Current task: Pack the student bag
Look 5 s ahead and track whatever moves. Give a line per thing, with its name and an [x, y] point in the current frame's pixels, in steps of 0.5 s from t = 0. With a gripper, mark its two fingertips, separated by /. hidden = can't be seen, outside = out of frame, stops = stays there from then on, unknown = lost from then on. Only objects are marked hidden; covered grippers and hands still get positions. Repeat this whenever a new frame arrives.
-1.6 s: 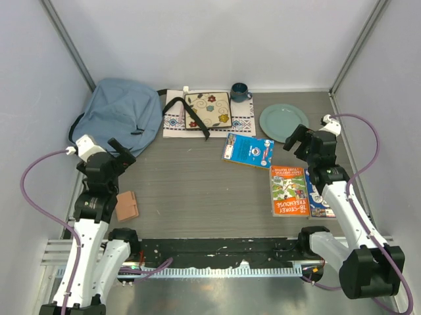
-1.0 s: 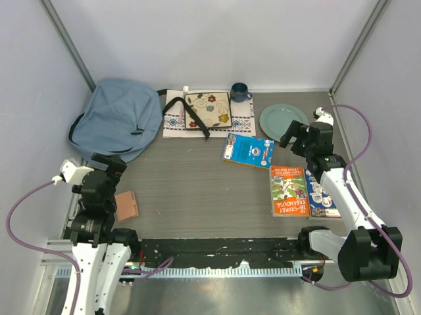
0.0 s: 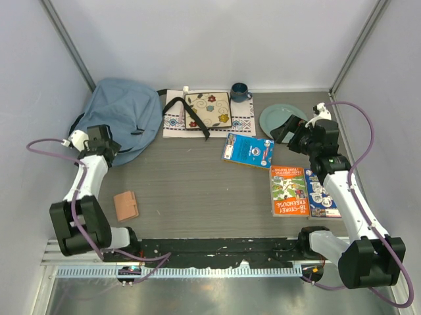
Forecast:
blue-grey fabric backpack: [118, 121] [119, 121] [119, 121] [117, 127] [125, 138] [133, 149] [134, 152] [142, 147] [171, 127] [196, 119] [214, 138]
robot's left gripper: [99, 170]/[111, 151] [103, 163]/[110, 151] [102, 142]/[102, 141] [97, 126]/[98, 126] [101, 126]/[102, 126] [116, 154]/[116, 153] [122, 162]/[122, 162] [127, 156]/[128, 156] [129, 116]/[130, 116] [205, 98]/[205, 98] [253, 109]/[253, 110]
robot's right gripper: [272, 132]/[290, 140] [268, 130]/[284, 138] [263, 130]/[278, 137] [252, 133]/[262, 142] [212, 146]/[219, 158] [185, 149]/[187, 166] [171, 155]/[173, 168] [169, 162]/[169, 162] [185, 138]/[185, 138] [242, 127]/[242, 127] [280, 131]/[281, 131]

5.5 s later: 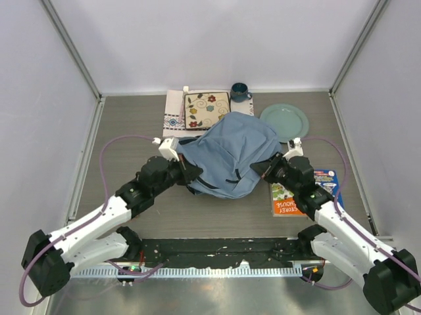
blue-grey fabric backpack: [230, 156] [217, 167] [213, 172] stops
robot's left gripper: [201, 169]/[201, 169] [177, 196]/[188, 191] [164, 215]/[175, 206] [157, 206]/[173, 198] [152, 198]/[167, 187] [191, 199]/[204, 192] [202, 203]/[213, 196] [201, 204]/[210, 197] [201, 203]/[207, 198] [208, 201]/[210, 199] [208, 201]/[208, 201]
robot's right gripper: [251, 166]/[251, 166] [235, 194]/[244, 198] [243, 190]/[259, 196] [239, 190]/[252, 197] [241, 191]/[252, 198] [243, 190]/[253, 197] [244, 191]/[254, 197] stops

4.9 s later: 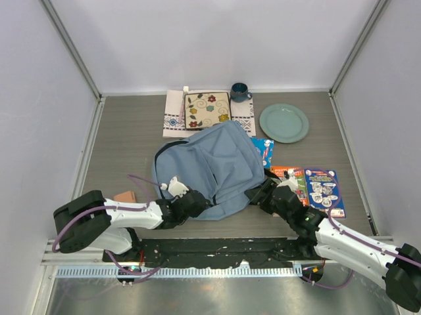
blue-grey fabric backpack: [210, 172] [211, 170] [217, 163] stops
robot's left gripper: [208, 201]/[208, 201] [208, 200]/[208, 200] [195, 197]/[195, 197] [196, 199]/[196, 199] [199, 197]/[199, 197] [202, 196]/[202, 196] [206, 194]/[206, 194] [206, 195]/[206, 195] [206, 194]/[206, 194] [204, 191]/[204, 191] [204, 191]/[204, 191]
robot's right gripper: [246, 192]/[255, 199] [253, 190]/[253, 190] [264, 176]/[264, 176] [260, 176]/[272, 184] [237, 193]/[248, 201] [221, 193]/[230, 204] [211, 191]/[220, 205] [212, 198]/[216, 205] [211, 191]/[217, 205] [211, 193]/[216, 210] [207, 194]/[210, 205]

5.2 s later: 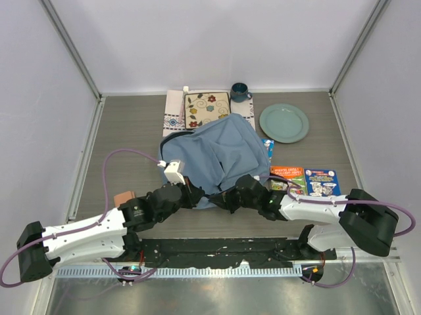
blue-grey fabric backpack: [216, 162] [217, 162] [219, 161] [211, 158] [208, 163] [209, 172] [209, 174] [209, 174] [209, 174] [207, 173] [203, 173]
robot's left gripper: [204, 191]/[204, 191] [190, 189]/[190, 189] [179, 189]/[179, 189] [180, 193]/[180, 193] [194, 203]/[194, 203] [202, 206]/[202, 206] [202, 203]/[202, 203] [200, 200]/[200, 200] stops
robot's right gripper: [210, 198]/[210, 198] [226, 192]/[226, 193] [232, 189]/[232, 189] [222, 183]/[223, 183] [226, 177]/[228, 177] [233, 181]/[249, 187] [215, 201]/[224, 215] [219, 202]/[225, 219] [209, 208]/[217, 223] [208, 206]/[211, 215] [211, 206]/[211, 207]

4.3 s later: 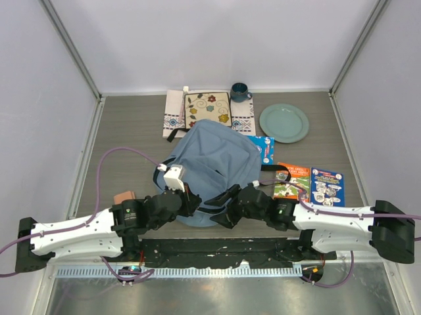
blue-grey fabric backpack: [209, 173] [205, 173] [201, 173] [202, 174] [209, 173] [210, 174] [210, 174] [211, 175] [211, 176] [211, 178] [214, 182]
robot's left gripper: [201, 198]/[201, 198] [201, 199]/[201, 199] [196, 209]/[196, 209] [187, 206]/[187, 206] [170, 207]/[170, 207] [171, 193]/[195, 193] [188, 192]/[210, 186] [197, 190]/[215, 183] [197, 196]/[214, 189] [203, 201]/[210, 198] [188, 204]/[205, 199]
robot's right gripper: [205, 203]/[211, 217] [213, 209]/[213, 209] [195, 204]/[195, 204] [215, 199]/[215, 199] [235, 191]/[235, 192] [235, 193]/[236, 193] [235, 193]/[236, 193] [235, 193]/[236, 193] [234, 193]/[235, 194] [233, 197]/[234, 197] [238, 204]/[238, 205]

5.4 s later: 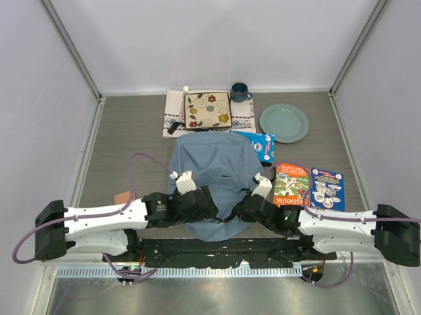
robot's left gripper: [199, 214]/[217, 210] [205, 222]/[221, 214] [214, 221]/[224, 216] [221, 218]/[221, 218] [212, 211]/[212, 211] [194, 207]/[194, 207] [200, 208]/[200, 208] [206, 205]/[206, 205] [207, 205]/[207, 205] [206, 205]/[206, 205] [181, 205]/[181, 205]
robot's right gripper: [236, 209]/[236, 209] [235, 211]/[236, 211] [236, 211]/[236, 211] [237, 211]/[237, 211] [238, 209]/[238, 209] [244, 195]/[244, 195] [243, 188]/[259, 192] [232, 206]/[243, 218] [220, 209]/[230, 225] [226, 219]/[226, 219] [240, 221]/[240, 222]

